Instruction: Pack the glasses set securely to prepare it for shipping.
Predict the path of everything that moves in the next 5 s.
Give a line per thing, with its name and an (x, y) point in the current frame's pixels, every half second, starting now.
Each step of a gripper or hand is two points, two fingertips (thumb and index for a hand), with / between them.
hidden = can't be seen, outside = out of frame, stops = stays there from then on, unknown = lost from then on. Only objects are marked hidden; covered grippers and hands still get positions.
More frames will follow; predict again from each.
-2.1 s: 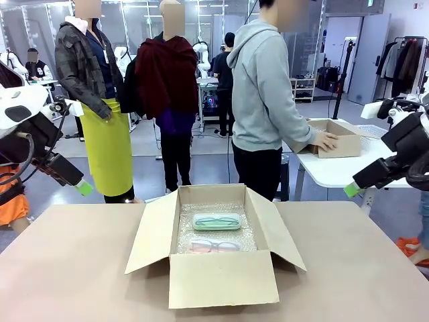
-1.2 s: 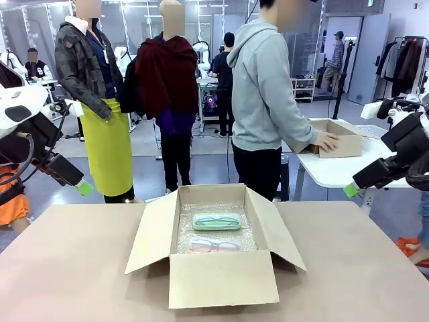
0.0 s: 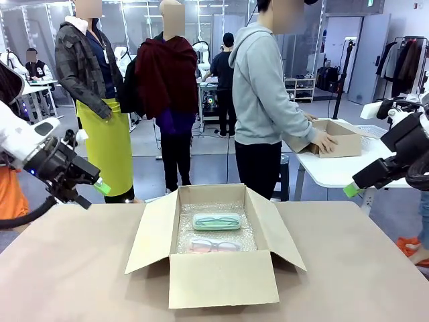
robot's left gripper: (109, 194)/(91, 206) (117, 208)/(103, 224) (117, 209)/(102, 225) (122, 207)/(109, 224) (130, 213)/(119, 230) (139, 227)/(129, 245) (146, 227)/(138, 248) (145, 225)/(143, 238) (140, 225)/(140, 230) stops

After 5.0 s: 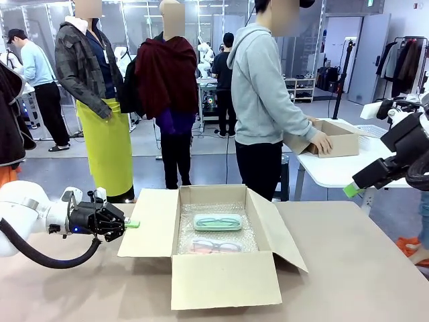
cardboard box holding glasses sets: (215, 244) (208, 246) (155, 244) (109, 245) (72, 247) (68, 246) stops
cardboard box with only bubble wrap: (328, 138) (326, 138) (323, 138) (315, 138) (292, 141) (262, 147) (249, 143) (233, 177) (216, 211) (210, 240) (210, 246)
hand on the left: (332, 147)/(330, 152) (331, 147)/(328, 152) (327, 148)/(321, 153) (320, 149)/(314, 155) (299, 148)/(295, 156) (239, 150)/(235, 159) (202, 166)/(204, 176) (199, 165)/(193, 173) (195, 164)/(183, 171) (189, 181)/(177, 188) (190, 186)/(180, 193)
hand on the right: (314, 124)/(320, 121) (313, 124)/(318, 121) (310, 124)/(315, 121) (306, 125)/(312, 121) (292, 126)/(294, 125) (286, 131)/(293, 130) (282, 130)/(289, 135) (262, 148)/(272, 152) (243, 166)/(254, 168) (237, 182)/(248, 188) (247, 181)/(257, 186)
robot's left gripper: (140, 227)/(140, 227) (132, 227)/(132, 227) (88, 226)/(88, 227) (29, 223)/(29, 224) outside outside outside outside outside outside (27, 165)/(14, 160)

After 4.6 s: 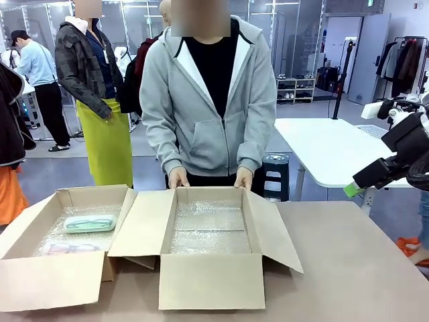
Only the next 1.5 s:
hand on the left: (188, 185)/(176, 192) (191, 187)/(181, 193) (194, 188)/(186, 194) (198, 190)/(192, 195)
hand on the right: (236, 186)/(247, 192) (250, 180)/(259, 184) (264, 174)/(271, 177) (278, 168)/(283, 170)
robot's left gripper: outside (35, 169)/(22, 162) (63, 192)/(52, 178) (60, 193)/(49, 180)

